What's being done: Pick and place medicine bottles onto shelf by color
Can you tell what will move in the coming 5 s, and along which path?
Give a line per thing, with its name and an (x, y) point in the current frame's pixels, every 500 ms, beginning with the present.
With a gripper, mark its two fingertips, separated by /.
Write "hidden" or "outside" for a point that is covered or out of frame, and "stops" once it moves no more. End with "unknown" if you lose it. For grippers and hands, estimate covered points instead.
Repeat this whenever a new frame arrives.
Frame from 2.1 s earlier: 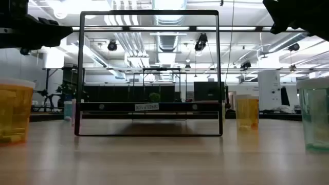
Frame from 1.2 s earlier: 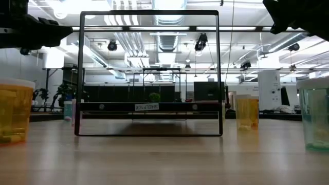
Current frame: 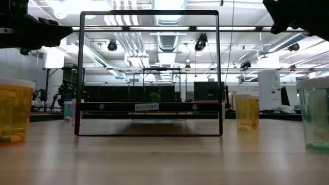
robot's left gripper: (72, 36)/(72, 36) (72, 36)/(72, 36) (70, 23)/(70, 23) outside outside (77, 7)/(77, 7) (77, 7)/(77, 7) (76, 3)/(76, 3) (76, 3)/(76, 3) (75, 2)/(75, 2) outside
robot's right gripper: (261, 6)/(254, 13) (261, 6)/(254, 13) (257, 7)/(250, 19) (253, 12)/(248, 24) (251, 15)/(247, 27) (245, 17)/(243, 26) (225, 5)/(223, 13) (201, 11)/(201, 17) (192, 12)/(192, 19) (179, 7)/(179, 13) (166, 8)/(167, 14)

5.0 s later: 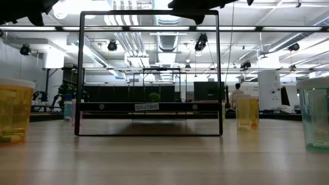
pink medicine bottle: (77, 113) (77, 113) (77, 113) (77, 113) (77, 113) (77, 113) (77, 113) (77, 113) (82, 110) (102, 101) (122, 92)
robot's left gripper: outside outside outside outside outside outside (80, 51)/(76, 48) (83, 91)/(78, 93) (80, 101)/(76, 102) (82, 98)/(80, 99) (124, 66)/(124, 66)
robot's right gripper: (166, 8)/(168, 14) (169, 22)/(170, 28) (208, 38)/(210, 45) (214, 54)/(214, 56) (209, 39)/(210, 44) (208, 23)/(207, 29) (201, 10)/(199, 15) (199, 6)/(198, 10) stops

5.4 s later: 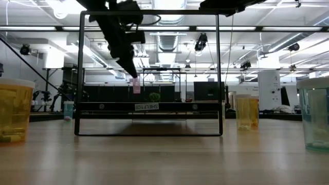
pink medicine bottle: (136, 85) (138, 92) (137, 96) stops
robot's left gripper: (136, 76)/(136, 76) (139, 85)/(140, 86) (137, 87)/(138, 87) (136, 88)/(137, 88) (137, 78)/(138, 78) (139, 28)/(140, 25) outside outside outside outside outside
robot's right gripper: (199, 7)/(198, 11) (199, 7)/(198, 11) (199, 7)/(198, 11) (199, 7)/(198, 11) (199, 7)/(198, 11) (199, 7)/(198, 11) (199, 7)/(198, 11) (199, 7)/(198, 11) (197, 5)/(198, 12) (200, 2)/(200, 10) (227, 31)/(227, 32)

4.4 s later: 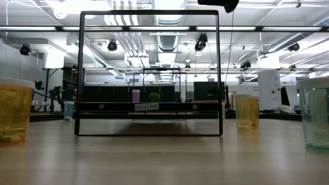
orange medicine bottle: (249, 112) (249, 112) (249, 112) (249, 112) (249, 112) (246, 105) (223, 68) (172, 65) (145, 80) (139, 84) (138, 87)
robot's right gripper: outside/(197, 4) (221, 25)/(220, 25) (244, 64)/(244, 65) (250, 91)/(248, 89) (245, 101)/(245, 99) (246, 102)/(246, 101) (219, 53)/(221, 56) (160, 49)/(165, 53) (138, 71)/(143, 72) (137, 75)/(142, 76) (137, 81)/(142, 81)

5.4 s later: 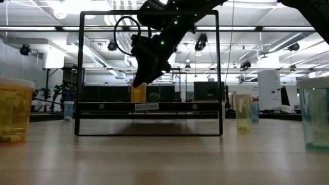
orange medicine bottle: (138, 91) (139, 92) (139, 92) (139, 92) (137, 92) (133, 92) stops
robot's left gripper: outside outside outside outside outside outside outside (94, 49)/(95, 45) (72, 85)/(78, 85) (67, 96)/(75, 99) (67, 98)/(75, 102)
robot's right gripper: (137, 88)/(142, 88) (136, 88)/(143, 88) (153, 65)/(157, 66) (158, 95)/(158, 95) (144, 91)/(144, 91) (142, 87)/(142, 87) (157, 58)/(157, 58) (181, 20)/(181, 20) (183, 10)/(183, 10) stops

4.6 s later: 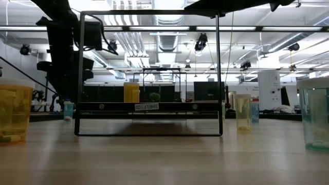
teal medicine bottle: (68, 111) (68, 111) (68, 111) (68, 111) (72, 97) (98, 57) (119, 74) (123, 85) (124, 88) (121, 91) (121, 92)
robot's left gripper: (66, 98)/(74, 101) (67, 98)/(75, 102) (67, 100)/(73, 103) (68, 101)/(72, 104) (75, 85)/(78, 86) (101, 49)/(101, 45) (123, 65)/(123, 65) (124, 74)/(124, 74) (125, 77)/(125, 77) (122, 81)/(121, 81) (124, 82)/(125, 82)

